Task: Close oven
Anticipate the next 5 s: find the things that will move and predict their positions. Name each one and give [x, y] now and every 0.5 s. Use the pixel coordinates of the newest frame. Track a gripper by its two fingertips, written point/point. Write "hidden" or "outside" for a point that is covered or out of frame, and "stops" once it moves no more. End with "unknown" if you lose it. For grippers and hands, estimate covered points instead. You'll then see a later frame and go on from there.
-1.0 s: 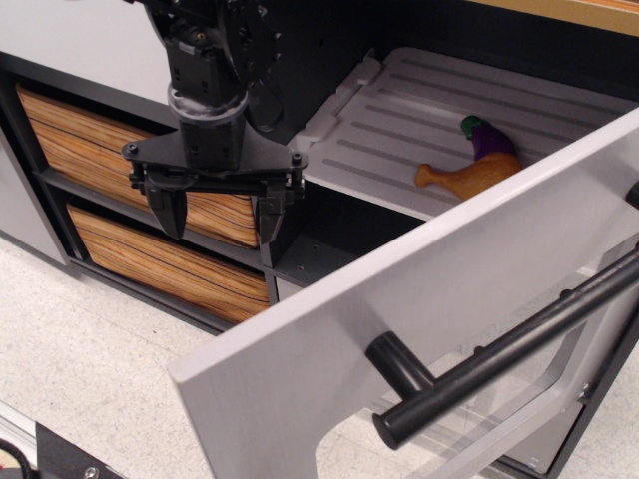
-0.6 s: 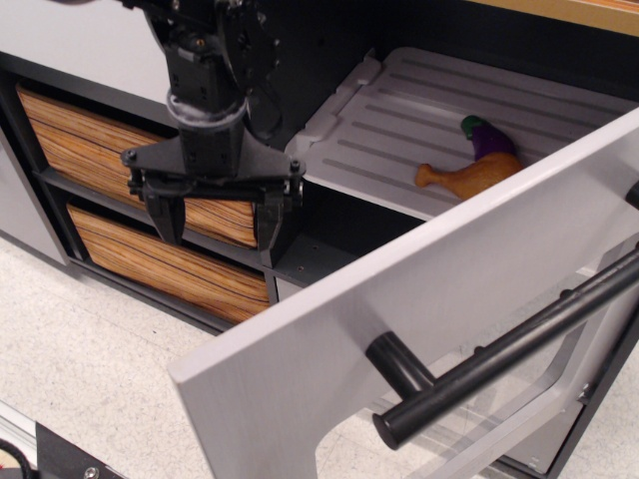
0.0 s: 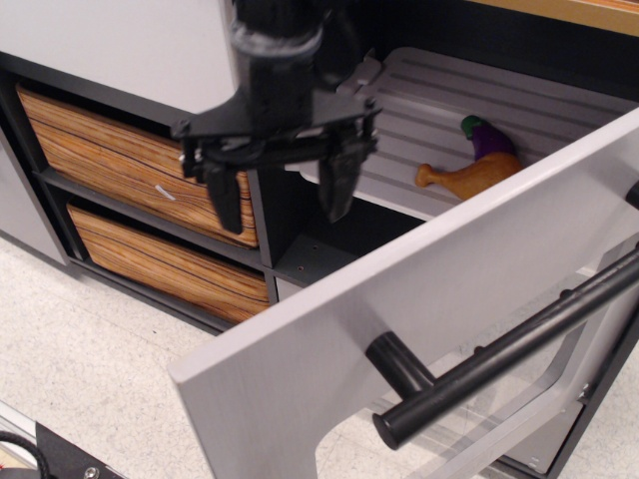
grey oven door with black handle: [431, 345] [431, 345] [431, 345] [431, 345] [431, 345] [406, 305] [393, 274] [393, 274] [392, 271] [415, 200] [435, 172]
black robot gripper: [234, 233]/[334, 221] [306, 218]/[432, 181] [372, 194]/[507, 140] [463, 294]/[582, 230] [506, 361]/[617, 297] [435, 246]/[546, 183] [404, 290]/[534, 223] [429, 404]/[544, 372] [420, 379]/[527, 349] [382, 299]/[481, 264] [389, 293]/[476, 264]

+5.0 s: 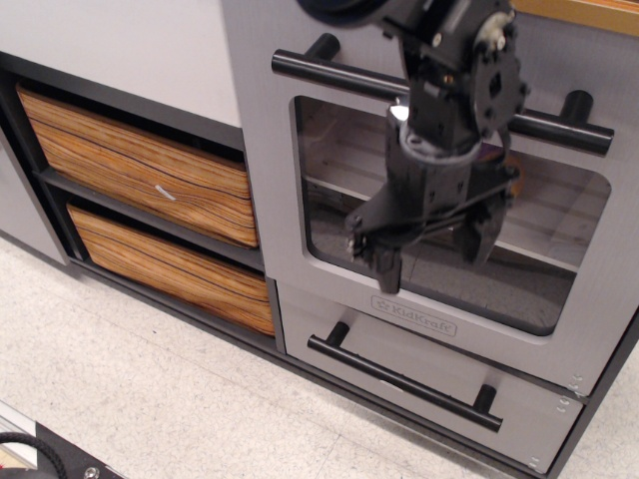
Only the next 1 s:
black robot gripper: [389, 293]/[476, 264] [389, 273]/[471, 243] [390, 267]/[472, 237]

